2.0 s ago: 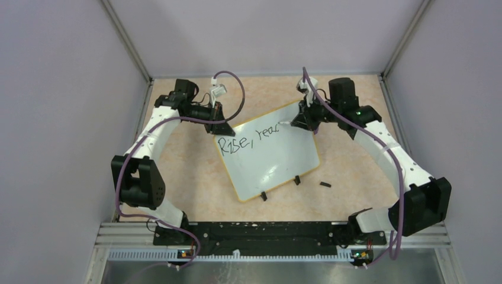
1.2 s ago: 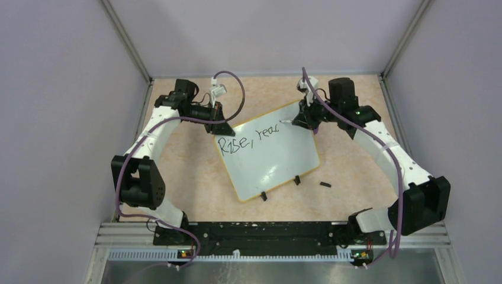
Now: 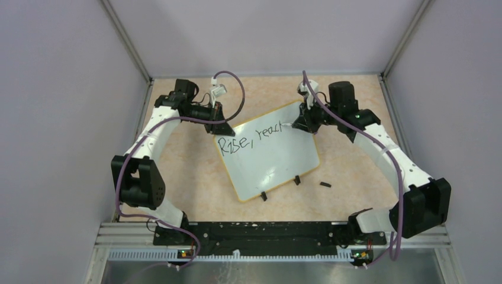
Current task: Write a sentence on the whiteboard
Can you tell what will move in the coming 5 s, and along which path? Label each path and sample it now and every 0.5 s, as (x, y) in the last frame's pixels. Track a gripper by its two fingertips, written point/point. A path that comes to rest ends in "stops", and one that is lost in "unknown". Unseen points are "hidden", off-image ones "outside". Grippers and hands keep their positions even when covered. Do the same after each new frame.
white marker pen: (292, 126) (294, 128) (296, 131) (290, 138) (277, 149) (264, 161) (256, 164) (259, 162) (258, 162) (256, 161) (258, 169)
robot's right gripper: (293, 124)/(294, 123) (296, 122)/(297, 121) (298, 128)/(298, 128) (296, 131)/(296, 131) (278, 145)/(278, 144) (265, 160)/(265, 159) (257, 163)/(257, 161) (260, 161)/(261, 160) (260, 159)/(261, 158) (257, 160)/(258, 159) (259, 166)/(259, 165)

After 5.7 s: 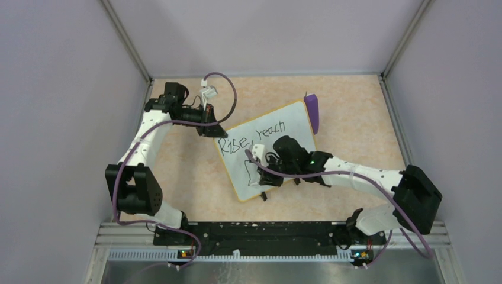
white marker pen: (260, 184) (261, 179) (263, 174) (264, 168) (265, 166) (265, 166) (265, 169) (268, 172) (269, 168) (267, 165) (266, 165)
robot's right gripper: (260, 181)/(260, 180) (256, 175)/(257, 174) (259, 169)/(259, 168) (264, 165)/(265, 164) (266, 164)/(267, 163) (266, 165)/(266, 164) (265, 166)/(265, 165) (269, 170)/(270, 169) (271, 166)/(272, 165) (268, 163)/(268, 162) (266, 164)/(267, 163)

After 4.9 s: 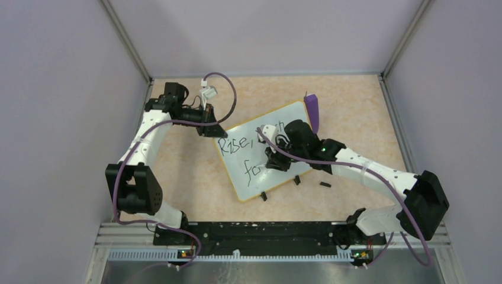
white marker pen: (266, 166) (267, 162) (268, 162) (273, 169) (274, 172) (274, 167) (277, 163) (280, 160) (284, 159) stops
robot's right gripper: (266, 164)/(267, 163) (269, 161)/(269, 160) (270, 160)/(270, 159) (276, 168)/(276, 167) (276, 171)/(276, 170) (274, 164)/(274, 163) (276, 161)/(276, 160) (283, 158)/(283, 157) (289, 159)/(290, 158) stops

